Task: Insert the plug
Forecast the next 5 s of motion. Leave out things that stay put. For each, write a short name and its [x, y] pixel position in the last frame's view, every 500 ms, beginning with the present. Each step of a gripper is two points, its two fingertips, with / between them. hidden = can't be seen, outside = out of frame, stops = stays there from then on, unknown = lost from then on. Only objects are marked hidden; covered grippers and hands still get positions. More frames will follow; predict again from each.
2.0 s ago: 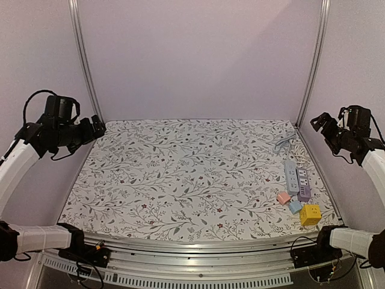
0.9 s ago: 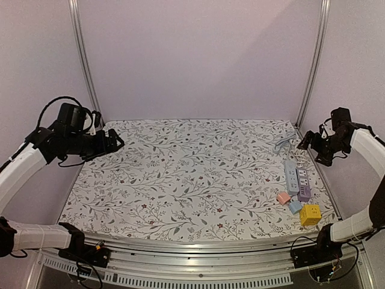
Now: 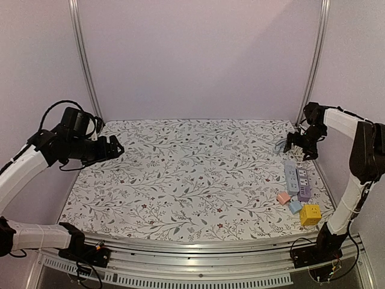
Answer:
light blue-grey power strip: [291, 177] [291, 177] [291, 177] [290, 173] [289, 166] [288, 160] [274, 154] [249, 160] [225, 183] [232, 189] [232, 189]
robot's left gripper: [103, 157]/[124, 150] [105, 153]/[126, 148] [104, 152]/[125, 148] [103, 155]/[125, 151] [103, 155]/[125, 152] [104, 150]/[125, 147] [101, 147]/[123, 144] [100, 148]/[122, 144] [101, 151]/[122, 147] [99, 155]/[120, 150] [97, 154]/[118, 150]
robot's right gripper: [285, 151]/[303, 159] [283, 154]/[302, 160] [279, 162]/[296, 166] [282, 167]/[295, 169] [284, 168]/[292, 169] [283, 150]/[292, 151] [274, 140]/[283, 142] [237, 142]/[246, 145] [215, 169]/[224, 170] [224, 178]/[234, 178] [221, 176]/[240, 177]

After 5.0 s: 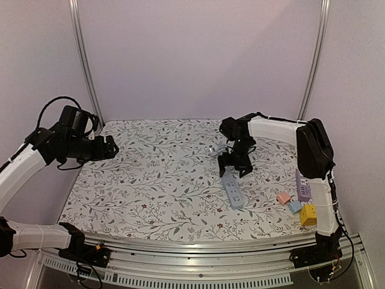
yellow cube plug adapter: [310, 214] [310, 214] [310, 214] [310, 214] [310, 214] [310, 214] [310, 214] [310, 214] [309, 212] [311, 202] [313, 180]
robot's left gripper: [97, 154]/[118, 150] [85, 143]/[109, 139] [82, 144]/[106, 138] [93, 148]/[116, 141] [102, 151]/[124, 145] [107, 152]/[129, 149] [106, 151]/[128, 148] [104, 150]/[126, 147] [102, 151]/[125, 148] [102, 151]/[125, 149] [99, 149]/[122, 145]
robot's right gripper: [221, 176]/[240, 176] [234, 166]/[258, 167] [262, 174]/[286, 175] [280, 182]/[305, 189] [292, 187]/[315, 201] [299, 195]/[319, 212] [306, 198]/[317, 218] [308, 202]/[315, 221] [309, 204]/[313, 217] [312, 194]/[317, 207] [313, 174]/[318, 188]

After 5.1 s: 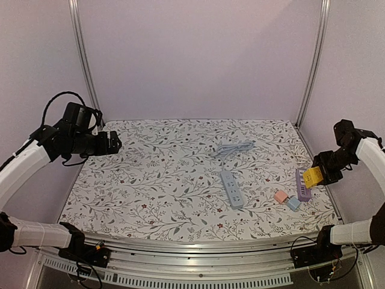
yellow cube plug adapter: [313, 177] [301, 153] [267, 134] [253, 124] [252, 133] [252, 131] [251, 129] [248, 128] [246, 125] stops
robot's left gripper: [98, 148]/[121, 144] [99, 148]/[122, 144] [113, 139]/[133, 134] [131, 127]/[152, 127] [169, 122]/[194, 124] [210, 119]/[235, 119] [230, 125]/[253, 124] [233, 131]/[254, 129] [233, 128]/[252, 126] stops
robot's right gripper: [313, 169]/[318, 184] [301, 144]/[305, 160] [264, 124]/[270, 139] [251, 116]/[255, 130] [250, 126]/[254, 142] [252, 117]/[255, 135] [248, 120]/[251, 138] [245, 117]/[248, 135] stops

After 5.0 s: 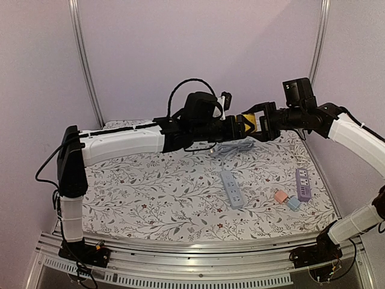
yellow cube plug adapter: [245, 124] [244, 124] [242, 128] [220, 128] [193, 127] [188, 128] [184, 131] [175, 144] [157, 160] [148, 166] [146, 168]
robot's left gripper: [236, 129]/[252, 126] [234, 130]/[251, 125] [234, 133]/[247, 130] [212, 140]/[226, 137] [184, 138]/[195, 133] [186, 138]/[190, 130] [188, 139]/[188, 130] [175, 154]/[182, 148] [146, 168]/[159, 166] [139, 173]/[153, 172] [138, 174]/[152, 174]
robot's right gripper: [242, 115]/[246, 133] [241, 115]/[245, 133] [239, 118]/[243, 137] [251, 116]/[258, 145] [263, 119]/[272, 146] [257, 126]/[270, 150] [250, 134]/[266, 154] [244, 149]/[264, 162] [235, 168]/[256, 174] [226, 177]/[247, 182] [223, 186]/[243, 189]

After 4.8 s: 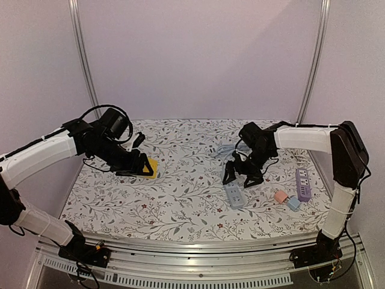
light blue-grey power strip: [232, 189] [222, 187] [213, 186] [202, 180] [196, 176] stops
yellow cube plug adapter: [147, 168] [144, 167] [142, 166] [141, 166] [143, 166] [146, 164] [155, 164] [166, 166] [177, 169] [184, 170] [184, 161]
robot's left gripper: [139, 174]/[152, 174] [138, 174]/[152, 174] [134, 171]/[147, 172] [132, 170]/[145, 172] [135, 169]/[148, 171] [138, 166]/[150, 170] [144, 160]/[156, 168] [155, 160]/[166, 169] [171, 176]/[183, 181] [181, 176]/[193, 175] [177, 167]/[190, 169]
robot's right gripper: [224, 183]/[244, 187] [218, 193]/[238, 195] [203, 191]/[222, 193] [187, 180]/[206, 185] [181, 176]/[198, 182] [188, 180]/[206, 185] [200, 179]/[219, 181] [218, 184]/[239, 185] [227, 184]/[247, 185] [230, 185]/[250, 185] [234, 183]/[254, 183]

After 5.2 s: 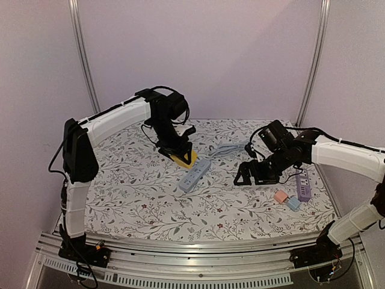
light blue-grey power strip: [195, 175] [195, 175] [195, 175] [195, 175] [195, 175] [195, 175] [194, 176] [189, 180] [182, 186] [176, 190] [176, 190]
yellow cube plug adapter: [183, 157] [182, 165] [186, 170] [186, 174] [186, 176] [186, 177] [185, 178] [178, 183] [163, 188] [148, 192] [150, 194]
robot's left gripper: [176, 161]/[189, 164] [174, 166]/[187, 172] [177, 171]/[190, 178] [176, 174]/[188, 182] [177, 177]/[189, 185] [176, 177]/[189, 184] [177, 178]/[190, 185] [169, 185]/[182, 192] [140, 199]/[153, 207] [140, 195]/[153, 200] [146, 196]/[156, 201]
robot's right gripper: [235, 183]/[255, 183] [237, 184]/[258, 184] [237, 183]/[258, 184] [238, 184]/[259, 186] [238, 184]/[259, 186] [238, 184]/[259, 186] [238, 184]/[259, 186] [237, 185]/[258, 188] [234, 186]/[255, 188] [232, 187]/[252, 191] [232, 188]/[252, 191]

